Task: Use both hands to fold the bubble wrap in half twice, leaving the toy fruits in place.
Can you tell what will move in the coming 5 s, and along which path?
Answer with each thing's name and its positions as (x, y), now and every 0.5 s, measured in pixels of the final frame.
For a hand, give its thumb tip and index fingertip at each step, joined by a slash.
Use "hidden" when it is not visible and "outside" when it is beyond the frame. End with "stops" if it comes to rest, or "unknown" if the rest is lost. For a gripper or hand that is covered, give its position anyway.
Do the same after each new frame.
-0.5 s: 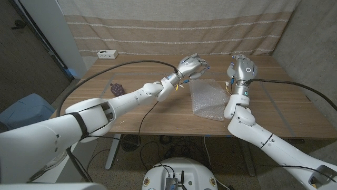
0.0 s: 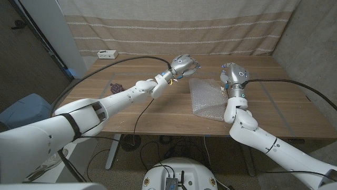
left robot hand: (196, 69)/(200, 66) (193, 73)/(197, 71) (190, 77)/(193, 76) (189, 82)/(191, 82) (189, 86)/(192, 88) (190, 90)/(191, 93) (190, 90)/(191, 93) (190, 86)/(191, 88) (188, 77)/(191, 76) (179, 68)/(183, 66) (165, 64)/(170, 60)
right robot hand: (224, 72)/(223, 66) (216, 79)/(214, 74) (208, 87)/(206, 82) (201, 94)/(199, 89) (196, 98)/(194, 94) (193, 102)/(191, 99) (193, 103)/(191, 100) (195, 98)/(192, 94) (198, 88)/(195, 84) (203, 78)/(200, 73) (210, 70)/(206, 64)

